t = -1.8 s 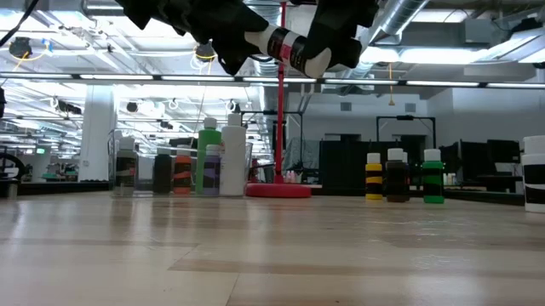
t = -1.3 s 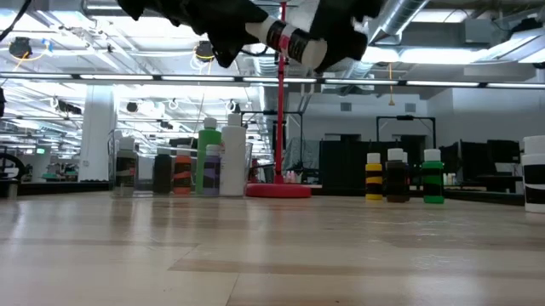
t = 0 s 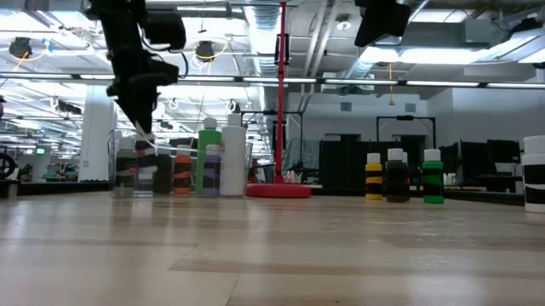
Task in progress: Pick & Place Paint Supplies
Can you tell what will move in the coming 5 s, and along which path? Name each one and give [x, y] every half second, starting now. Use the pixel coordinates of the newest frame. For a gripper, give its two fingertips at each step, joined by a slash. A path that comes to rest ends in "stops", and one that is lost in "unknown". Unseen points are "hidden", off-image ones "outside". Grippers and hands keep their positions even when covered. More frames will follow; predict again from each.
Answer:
white paint bottle with black and pink label: [146, 154] [145, 167] stops
robot's left gripper: [144, 132]/[148, 132] [143, 142]/[147, 143] [150, 144]/[154, 145] [149, 153]/[153, 155] [147, 154]/[153, 156] [150, 131]/[159, 131] [166, 93]/[175, 87] [175, 61]/[183, 50] [181, 40]/[188, 28] [187, 34]/[194, 20] [190, 36]/[197, 23]
robot's right gripper: [361, 7]/[360, 45] [362, 7]/[360, 45] [362, 7]/[360, 45] [362, 7]/[360, 45] [362, 7]/[360, 45] [356, 28]/[360, 59] [387, 98]/[398, 102] [403, 124]/[420, 126] [425, 155]/[449, 154] [501, 144]/[521, 144] [503, 158]/[517, 157]

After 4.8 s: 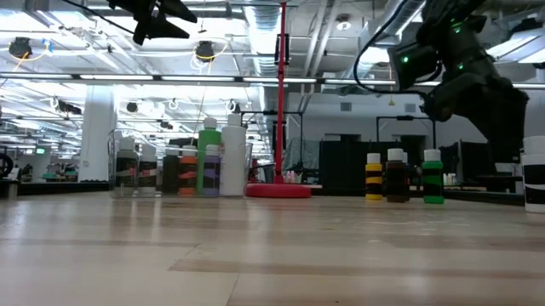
white paint bottle with black tape: [536, 174] [539, 174] [541, 174] [543, 174] [524, 169] [422, 122] [317, 52] [297, 40] [327, 92] [358, 144] [363, 152]
robot's left gripper: [190, 36]/[197, 23] [190, 36]/[197, 23] [190, 36]/[197, 23] [190, 36]/[197, 23] [190, 36]/[197, 23] [189, 37]/[197, 23] [194, 31]/[200, 12] [217, 21]/outside stops
robot's right gripper: [502, 150]/[519, 150] [508, 171]/[519, 169] outside outside outside [439, 152]/[441, 155] [293, 57]/[300, 68] [282, 48]/[289, 60] [361, 136]/[367, 141] [378, 159]/[382, 163] [364, 161]/[369, 165]

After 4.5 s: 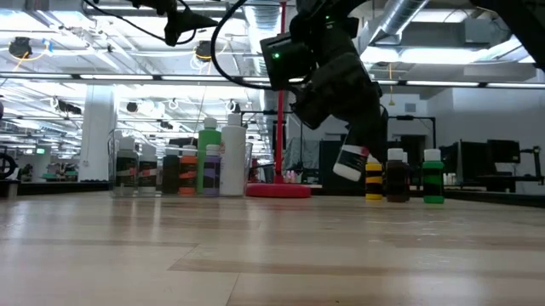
white paint bottle with black tape: [358, 144] [363, 152] [371, 162] [376, 170] [371, 170] [371, 170] [371, 170] [371, 170] [371, 170] [369, 170] [363, 170]
robot's right gripper: [378, 159]/[382, 163] [364, 161]/[369, 165] [403, 184]/[405, 185] [399, 187]/[402, 189] [354, 168]/[360, 176] [304, 108]/[314, 123] [353, 6]/[362, 23] [422, 51]/[425, 74] [417, 167]/[417, 174] [377, 210]/[382, 211] [353, 202]/[359, 204]

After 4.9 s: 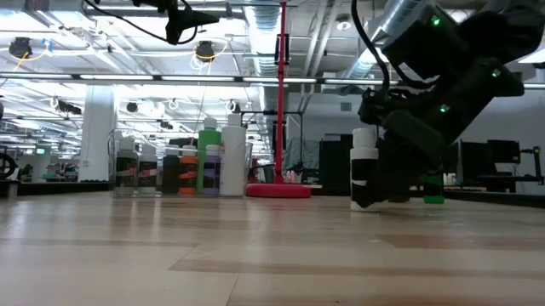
white paint bottle with black tape: [364, 170] [359, 168] [318, 103] [270, 144] [243, 164] [241, 167] [244, 168] stops
robot's left gripper: [219, 20]/outside [219, 20]/outside [235, 30]/[235, 2] outside outside outside outside outside [217, 3]/outside [243, 79]/[236, 60] [250, 115]/[243, 102]
robot's right gripper: [359, 206]/[364, 207] [347, 198]/[349, 201] [308, 134]/[307, 144] [265, 169]/[264, 170] [225, 195]/[227, 193] [228, 199]/[232, 196] [233, 165]/[238, 168] [244, 150]/[248, 155] [275, 65]/[277, 80] [371, 3]/[370, 23] [376, 20]/[377, 35]

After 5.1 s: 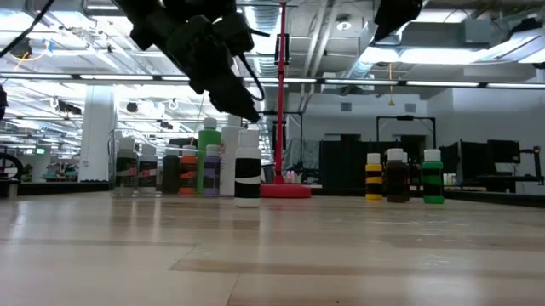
white paint bottle with black tape: [248, 168] [248, 168] [248, 168] [248, 168] [248, 168] [251, 141] [205, 82] [187, 139] [200, 156] [203, 168] [210, 169]
robot's left gripper: [257, 119]/[251, 107] [261, 130]/[256, 123] [262, 143]/[258, 137] [261, 141]/[258, 136] [258, 145]/[255, 143] [257, 120]/[256, 117] [207, 65]/[210, 62] [188, 118]/[194, 117] [199, 132]/[204, 131] [203, 148]/[208, 147] [208, 144]/[215, 142]

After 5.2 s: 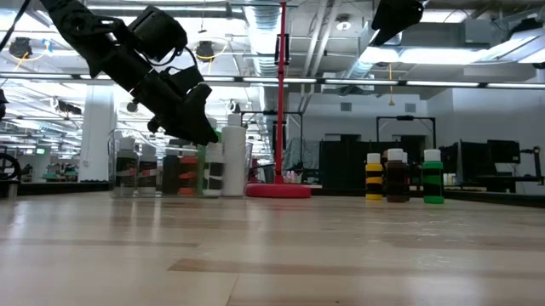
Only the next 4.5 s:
robot's left gripper: [209, 143]/[217, 141] [207, 97]/[219, 86] [197, 60]/[207, 42] stops
robot's right gripper: [373, 30]/[376, 44] [412, 82]/[430, 84] [435, 134]/[455, 137] [426, 180]/[447, 181] [431, 190]/[437, 189] [442, 184]/[442, 184] [440, 148]/[440, 148] [408, 100]/[408, 100] [340, 109]/[340, 109] [426, 124]/[433, 127]

